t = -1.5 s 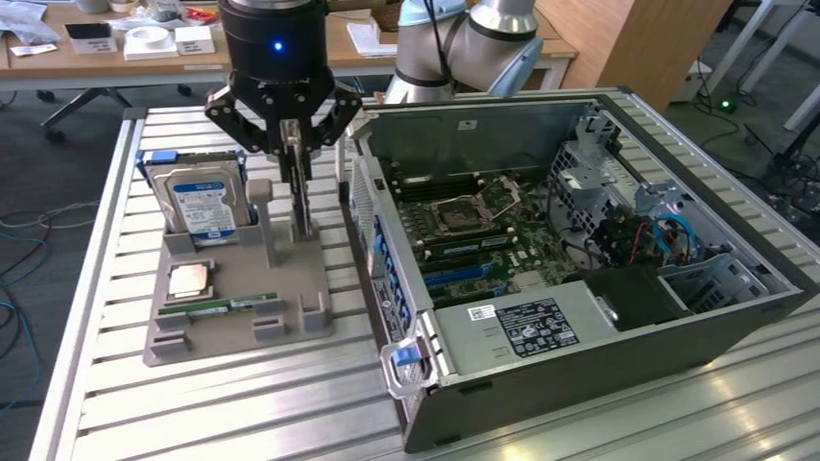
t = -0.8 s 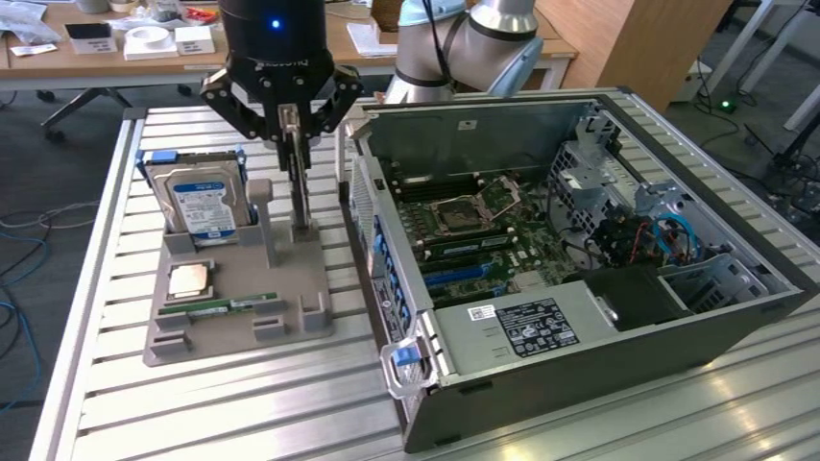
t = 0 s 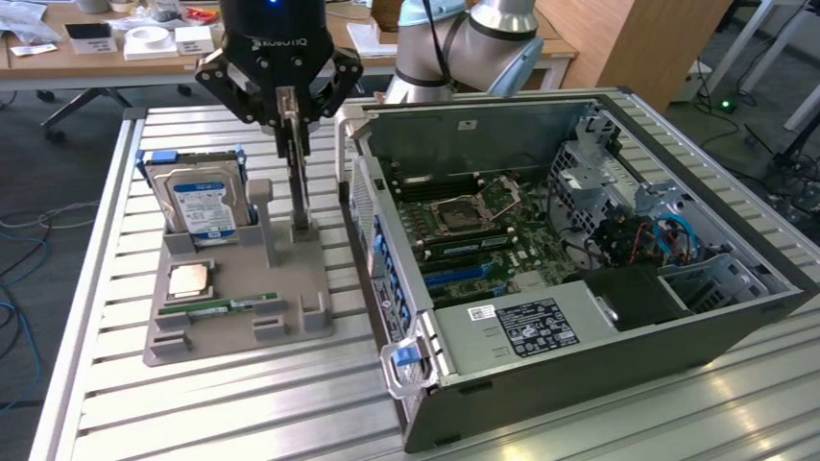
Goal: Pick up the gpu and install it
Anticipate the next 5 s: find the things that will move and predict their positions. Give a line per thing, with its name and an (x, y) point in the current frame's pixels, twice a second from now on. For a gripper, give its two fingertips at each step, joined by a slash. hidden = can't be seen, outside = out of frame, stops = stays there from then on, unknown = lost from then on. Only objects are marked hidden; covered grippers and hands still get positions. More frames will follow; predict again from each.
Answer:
graphics card: (295, 158) (294, 155) (294, 152) (293, 150) (293, 145) (293, 143) (293, 143) (293, 143) (299, 143) (311, 142) (325, 141)
gripper: (302, 151)/(285, 152) (302, 144)/(284, 145) (302, 144)/(284, 145) (302, 144)/(284, 145) (301, 140)/(284, 141) (301, 139)/(284, 140) (302, 139)/(284, 140) (302, 139)/(284, 140) (306, 138)/(288, 140) (317, 137)/(299, 139) (330, 136)/(313, 137)

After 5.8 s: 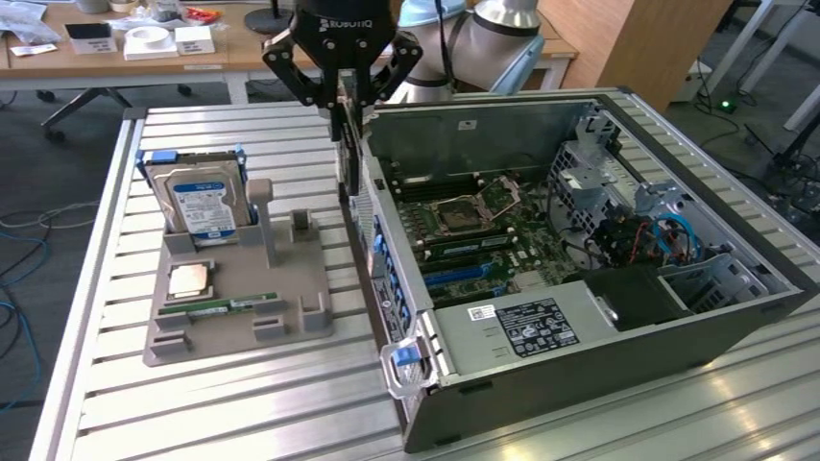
graphics card: (350, 138) (364, 137) (375, 136) (389, 135) (402, 134) (413, 133) (424, 132) (433, 131) (444, 130) (456, 128) (468, 127)
gripper: (353, 134)/(336, 135) (364, 133)/(348, 134) (376, 132)/(360, 133) (390, 130)/(374, 132) (401, 129)/(385, 131) (412, 128)/(397, 129) (422, 127)/(407, 129) (432, 127)/(417, 128) (442, 126)/(427, 127) (452, 125)/(438, 126) (466, 123)/(451, 124)

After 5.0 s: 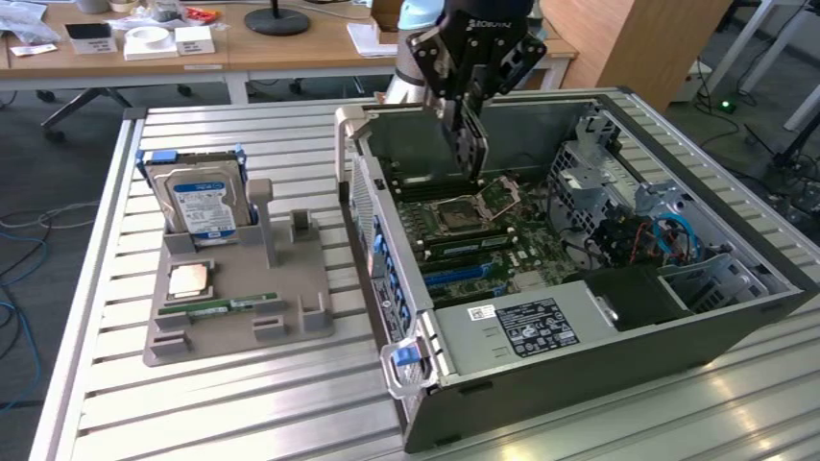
graphics card: (468, 127) (482, 126) (497, 126) (509, 124) (520, 123) (531, 121) (542, 120) (552, 118) (561, 117) (570, 115) (573, 114)
gripper: (466, 123)/(451, 124) (480, 122)/(466, 123) (494, 121)/(480, 122) (507, 119)/(494, 120) (521, 118)/(507, 119) (534, 117)/(520, 118) (546, 116)/(533, 117) (557, 115)/(544, 116) (568, 114)/(555, 115) (579, 113)/(567, 114) (588, 112)/(576, 113)

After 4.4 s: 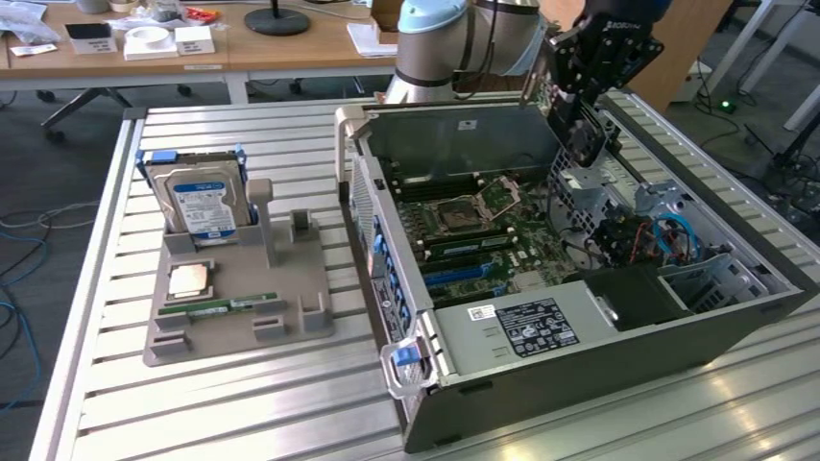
gripper: (577, 113)/(565, 114) (587, 112)/(575, 113) (590, 112)/(578, 113) stops

